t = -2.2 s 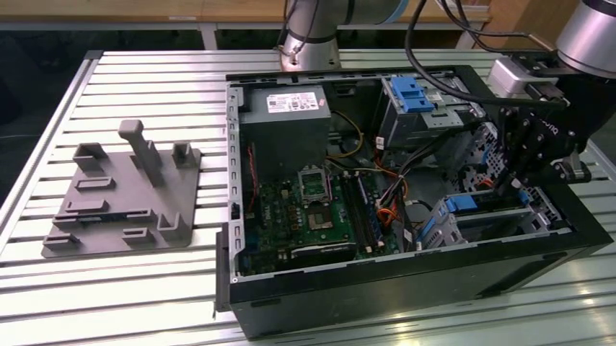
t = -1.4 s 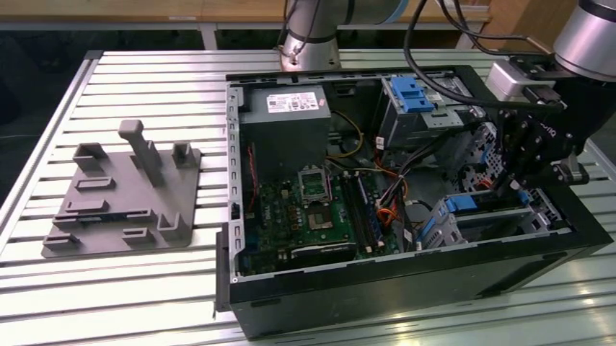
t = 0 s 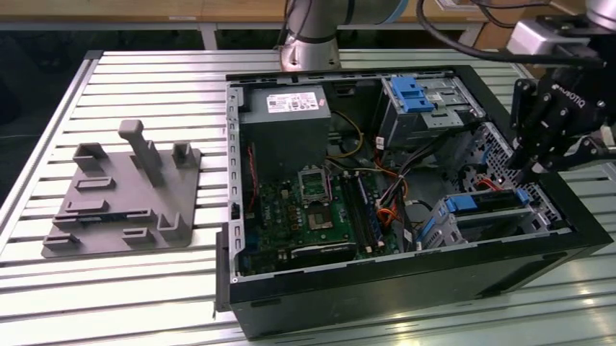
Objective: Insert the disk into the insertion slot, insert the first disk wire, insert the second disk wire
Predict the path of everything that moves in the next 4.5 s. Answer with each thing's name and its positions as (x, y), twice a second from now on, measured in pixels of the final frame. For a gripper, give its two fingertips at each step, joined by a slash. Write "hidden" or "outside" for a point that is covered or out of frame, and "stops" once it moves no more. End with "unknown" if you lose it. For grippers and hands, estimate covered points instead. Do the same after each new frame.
gripper: (513, 171)/(522, 183) (519, 164)/(529, 176) (519, 164)/(529, 176) (519, 164)/(529, 176) (519, 163)/(529, 175) (513, 154)/(522, 165) (505, 144)/(514, 155) (504, 144)/(513, 155) (501, 142)/(513, 156) (498, 147)/(511, 160)

